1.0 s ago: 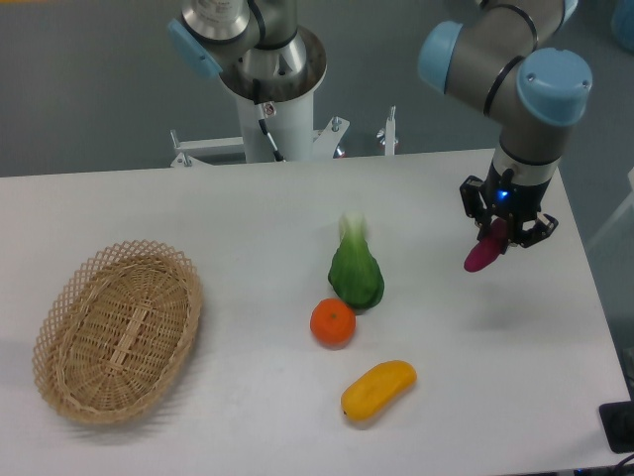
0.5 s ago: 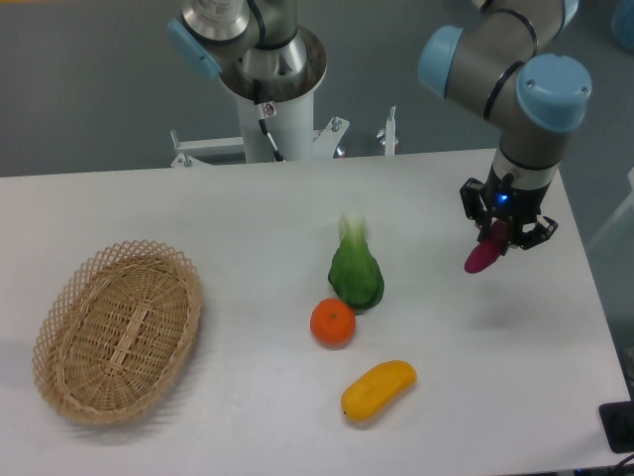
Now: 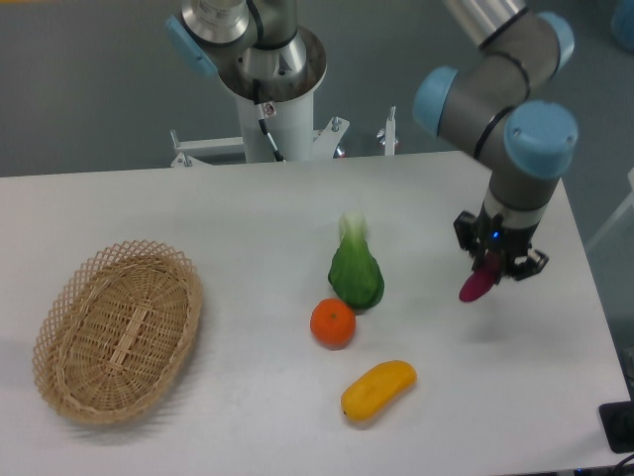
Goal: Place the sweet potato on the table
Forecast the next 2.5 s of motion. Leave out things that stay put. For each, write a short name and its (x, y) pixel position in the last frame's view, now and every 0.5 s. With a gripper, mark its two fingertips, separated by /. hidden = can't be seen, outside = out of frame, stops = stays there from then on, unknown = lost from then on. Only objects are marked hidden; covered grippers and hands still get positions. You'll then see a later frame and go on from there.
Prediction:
purple sweet potato: (481, 277) (444, 312) (442, 316) (439, 320) stops
gripper: (495, 277)/(480, 268) (458, 312)/(444, 304) (453, 330)/(415, 303) (472, 332)/(425, 302) (496, 311)/(445, 282) (515, 282)/(466, 249)

